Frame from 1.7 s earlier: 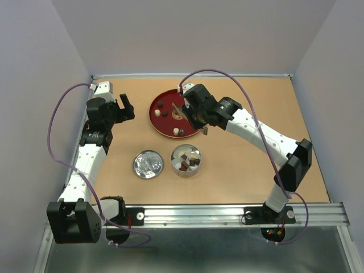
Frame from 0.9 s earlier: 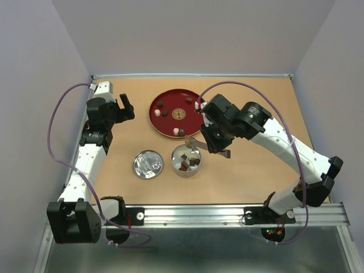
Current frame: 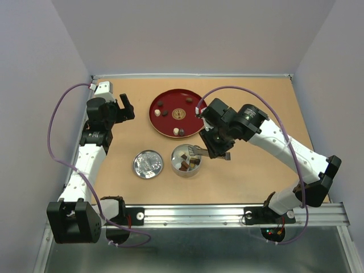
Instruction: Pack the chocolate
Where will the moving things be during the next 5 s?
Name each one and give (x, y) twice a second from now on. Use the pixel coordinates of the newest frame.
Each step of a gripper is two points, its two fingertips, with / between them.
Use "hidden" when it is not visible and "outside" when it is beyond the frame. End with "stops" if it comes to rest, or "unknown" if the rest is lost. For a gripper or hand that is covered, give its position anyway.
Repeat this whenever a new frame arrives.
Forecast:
metal tongs: (209, 153) (208, 146) (192, 132) (171, 118) (167, 117) (168, 119) (169, 119) (168, 118) (175, 110) (191, 123) (200, 141)
white chocolate: (157, 113) (157, 113) (157, 113) (157, 113) (157, 113) hidden hidden (157, 111) (160, 101) (172, 115) (181, 135)
robot's right gripper: (211, 156)/(217, 153) (211, 152)/(216, 148) (194, 134)/(198, 131) (172, 118)/(176, 114) (171, 120)/(176, 115) (170, 120)/(175, 115) (170, 121)/(174, 117) (171, 119)/(174, 115) (178, 113)/(182, 110) (195, 126)/(198, 123) (205, 145)/(209, 142)

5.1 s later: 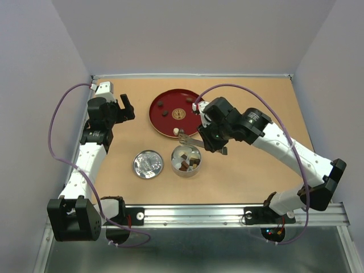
metal tongs: (202, 144) (203, 153) (207, 155) (208, 155) (206, 149) (202, 142) (189, 127) (177, 103) (173, 109) stops
white chocolate: (183, 139) (183, 150) (189, 151) (193, 153) (194, 154) stops
robot's right gripper: (206, 148)/(210, 145) (207, 158)/(210, 155) (211, 157)/(214, 154) (212, 158)/(215, 155) (211, 158)/(217, 154) (206, 146)/(211, 142) (190, 130)/(195, 126) (179, 106)/(184, 102) (174, 112)/(180, 107) (173, 113)/(178, 108) (175, 114)/(178, 111)

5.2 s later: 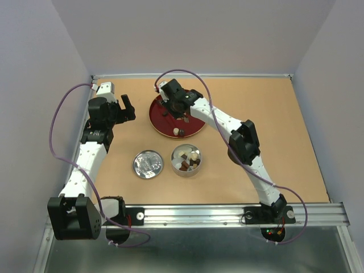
metal tongs: (172, 111) (175, 106) (188, 116) (204, 140) (204, 155) (202, 162) (202, 162) (201, 162) (208, 147) (219, 147) (225, 156)
dark chocolate: (160, 102) (162, 96) (171, 105) (183, 131) (182, 147) (180, 156) (179, 161) (179, 165) stops
robot's right gripper: (175, 114)/(179, 111) (178, 108)/(181, 105) (191, 118)/(194, 115) (207, 146)/(210, 143) (208, 164)/(211, 160) (206, 167)/(209, 164) (203, 169)/(208, 164) (204, 165)/(208, 162) (209, 148)/(213, 145) (224, 151)/(230, 149) (228, 162)/(233, 160)

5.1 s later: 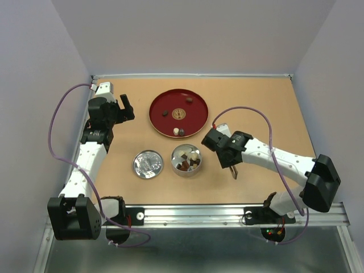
metal tongs: (226, 158) (225, 153) (222, 139) (220, 127) stops
round silver tin lid: (148, 164) (148, 164) (148, 164) (148, 164) (148, 164) (148, 164) (148, 164) (148, 164) (148, 164) (148, 164) (143, 158)
robot's left gripper: (113, 111)/(132, 108) (113, 111)/(132, 108) (113, 111)/(132, 108) (113, 111)/(132, 108) (113, 109)/(133, 106) (131, 126)/(152, 124) (149, 152)/(168, 149) (153, 158)/(171, 153) (150, 154)/(165, 149) (154, 154)/(161, 152) (158, 153)/(158, 153)
robot's right gripper: (228, 163)/(233, 161) (224, 158)/(229, 157) (220, 145)/(225, 144) (215, 133)/(227, 133) (210, 128)/(225, 127) (216, 101)/(234, 101) (231, 95)/(249, 96) (234, 97)/(250, 98) (236, 99)/(252, 100) (238, 99)/(255, 99) (240, 100)/(256, 101)

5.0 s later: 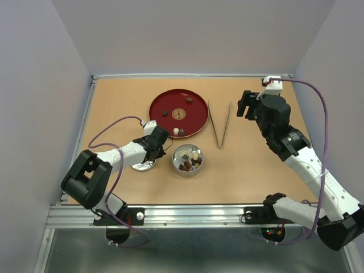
round silver tin lid: (143, 158) (155, 126) (172, 107) (181, 110) (185, 115) (192, 121) (194, 119) (186, 120) (180, 121) (179, 121) (179, 117)
robot's left gripper: (158, 153)/(158, 153) (163, 122)/(163, 122) (177, 99)/(177, 99) (185, 101)/(185, 101) (186, 107)/(186, 107) (184, 116)/(185, 112) (176, 126)/(184, 121) (172, 129)/(181, 130) (169, 128)/(177, 131) (173, 127)/(174, 128) (171, 127)/(172, 128)
robot's right gripper: (240, 100)/(256, 101) (232, 103)/(248, 102) (211, 115)/(222, 110) (187, 130)/(198, 121) (184, 125)/(193, 119) (192, 119)/(194, 118) (200, 112)/(202, 111) (194, 103)/(196, 102) (188, 109)/(189, 109) (186, 110)/(190, 108) (190, 110)/(205, 106)

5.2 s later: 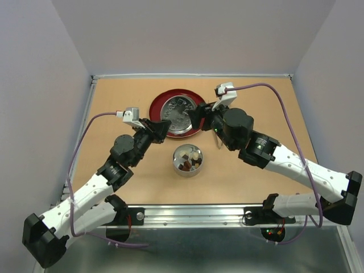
round silver tin lid: (179, 115) (179, 123) (181, 128) (180, 129) hidden hidden (186, 139) (199, 142) (200, 150) (202, 152) (203, 153)
robot's left gripper: (168, 120)/(170, 120) (169, 126)/(172, 126) (171, 129)/(173, 130) (168, 130)/(171, 130) (168, 131)/(171, 131) (167, 131)/(174, 133) (162, 133)/(179, 139) (159, 134)/(174, 138) (170, 151)/(182, 153) (171, 155)/(182, 156) (171, 158)/(182, 157)
robot's right gripper: (188, 110)/(202, 106) (168, 116)/(178, 112) (163, 118)/(174, 115) (165, 118)/(177, 116) (167, 122)/(179, 121) (168, 123)/(173, 123) (180, 128)/(181, 128) (195, 135)/(197, 135) (198, 146)/(199, 147) (203, 147)/(204, 148) (205, 152)/(207, 153)

